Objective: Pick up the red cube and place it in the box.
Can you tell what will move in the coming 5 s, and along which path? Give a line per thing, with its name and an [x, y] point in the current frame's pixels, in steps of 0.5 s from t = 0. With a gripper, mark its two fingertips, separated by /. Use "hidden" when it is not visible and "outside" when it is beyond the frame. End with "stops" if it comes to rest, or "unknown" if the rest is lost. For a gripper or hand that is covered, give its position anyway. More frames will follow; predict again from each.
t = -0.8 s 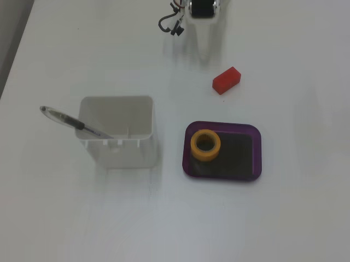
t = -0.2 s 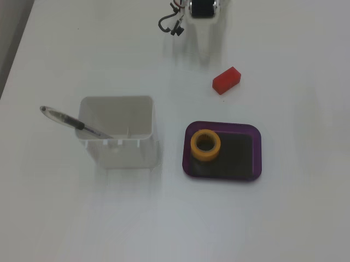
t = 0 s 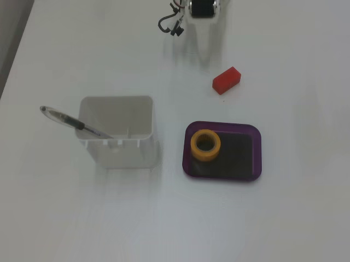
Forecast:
red block: [226, 80] [226, 80] [226, 80] [226, 80] [229, 78] [237, 95] [249, 123] [248, 152] [240, 152] [237, 147] [237, 147]
gripper: [203, 53]/[203, 53] [205, 45]/[205, 45] [227, 57]/[233, 67] [228, 74]/[234, 85] [229, 80]/[231, 83] [239, 72]/[242, 75] [258, 110]/[259, 113] [256, 148]/[257, 151] [241, 148]/[241, 152] [238, 140]/[238, 154] [249, 85]/[254, 101]

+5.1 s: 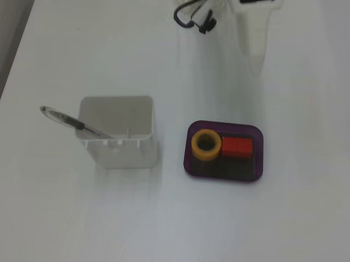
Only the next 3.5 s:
gripper: [246, 69]/[252, 81] [206, 21]/[207, 30] [196, 49]/[195, 55] [196, 56]/[194, 61] [196, 55]/[196, 55] stops

